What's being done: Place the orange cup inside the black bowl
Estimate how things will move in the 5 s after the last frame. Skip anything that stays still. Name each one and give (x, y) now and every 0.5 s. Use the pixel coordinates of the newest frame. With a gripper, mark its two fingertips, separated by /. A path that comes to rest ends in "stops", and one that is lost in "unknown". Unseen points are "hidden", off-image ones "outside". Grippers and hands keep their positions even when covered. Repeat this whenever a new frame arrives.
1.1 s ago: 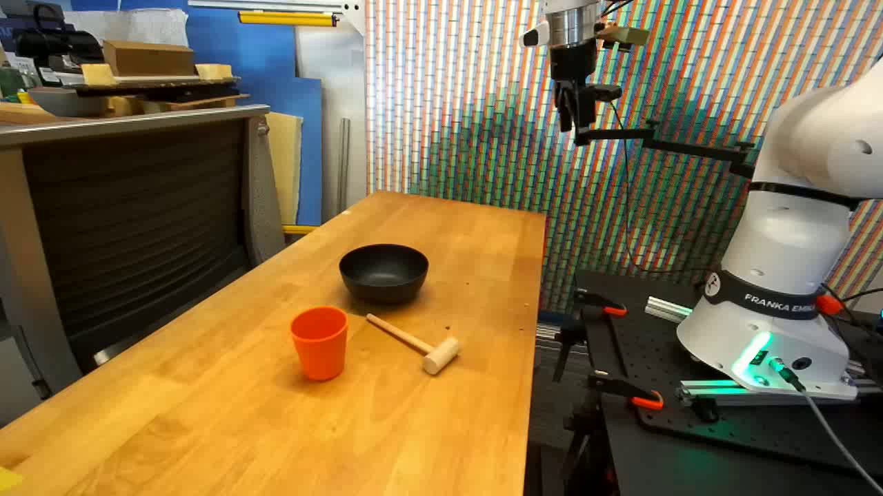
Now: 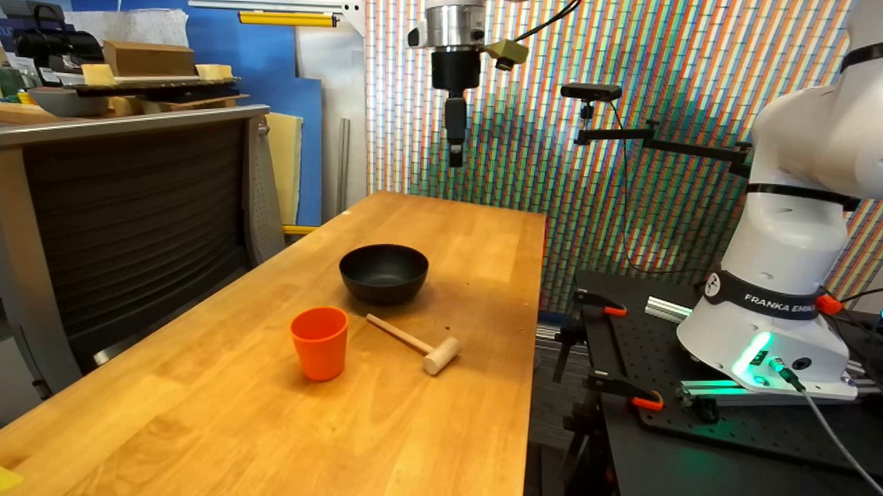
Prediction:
orange plastic cup: (320, 343) (320, 343) (320, 343) (320, 343) (320, 343) (320, 343) (320, 343) (319, 342) (314, 320) (303, 240) (356, 220)
gripper: (457, 154)/(458, 166) (382, 206)/(383, 225) (337, 270)/(340, 295) (310, 283)/(307, 308) (330, 281)/(327, 304) (328, 292)/(325, 315) (328, 301)/(325, 325) (328, 319)/(327, 330) (329, 316)/(329, 318) (315, 227)/(314, 229) (376, 208)/(374, 209)

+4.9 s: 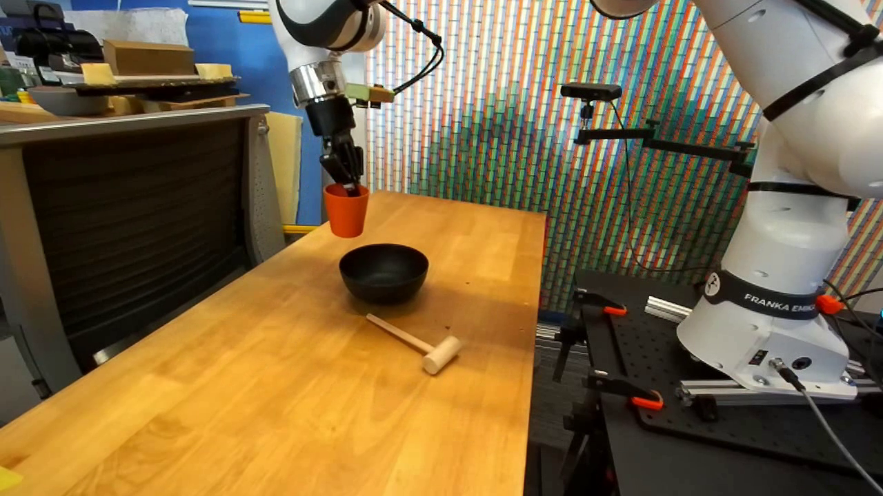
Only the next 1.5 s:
orange plastic cup: (346, 211) (380, 244) (368, 267) (371, 267)
gripper: (360, 202)/(359, 203) (394, 235)/(392, 236) (386, 251)/(382, 255) (394, 209)/(380, 220)

